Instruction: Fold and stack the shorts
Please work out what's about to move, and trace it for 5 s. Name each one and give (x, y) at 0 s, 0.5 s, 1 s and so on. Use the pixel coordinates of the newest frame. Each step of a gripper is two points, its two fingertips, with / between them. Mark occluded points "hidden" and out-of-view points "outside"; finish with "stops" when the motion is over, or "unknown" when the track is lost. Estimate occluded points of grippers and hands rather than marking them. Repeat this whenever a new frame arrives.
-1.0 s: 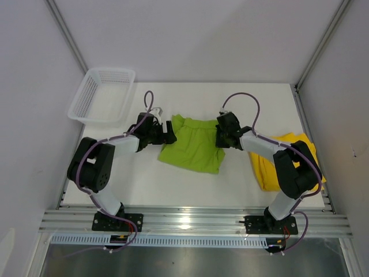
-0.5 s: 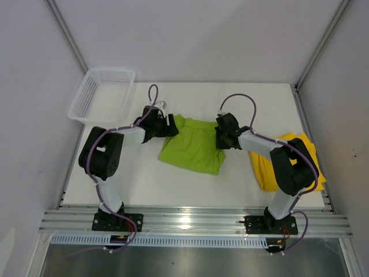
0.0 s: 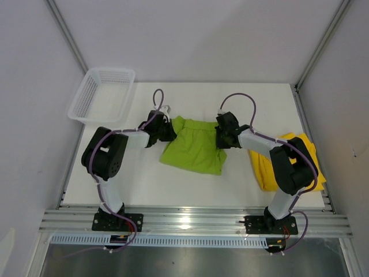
lime green shorts: (194, 145) (199, 149) (199, 149) (199, 149) (199, 149) (212, 150) (250, 152) (283, 157) (292, 163) (292, 163) (288, 163)
robot's left gripper: (177, 137)/(177, 137) (171, 138)/(184, 137) (170, 143)/(184, 141) (168, 148)/(183, 147) (179, 147)/(181, 147) (190, 150)/(190, 150) (235, 148)/(235, 148) (271, 163)/(271, 163) (273, 166)/(273, 166) (263, 163)/(281, 169) (238, 145)/(257, 149)
robot's right gripper: (219, 146)/(219, 146) (223, 145)/(223, 145) (222, 146)/(222, 146) (221, 146)/(221, 146) (221, 146)/(221, 146) (229, 144)/(229, 144) (275, 134)/(275, 134) (310, 146)/(310, 146) (314, 148)/(314, 148) (308, 142)/(319, 155) (297, 125)/(308, 138)

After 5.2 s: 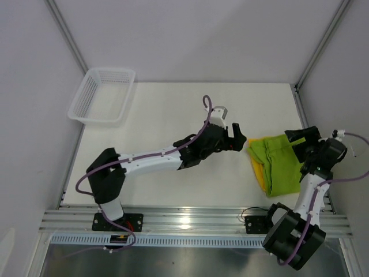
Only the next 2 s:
robot's left gripper: (227, 136)/(246, 139) (201, 143)/(220, 147) (190, 140)/(209, 143) (153, 145)/(173, 146) (142, 160)/(161, 162)
robot's right gripper: (286, 131)/(293, 144) (266, 145)/(267, 156) (274, 129)/(280, 140) (240, 134)/(255, 137) (218, 158)/(235, 154)

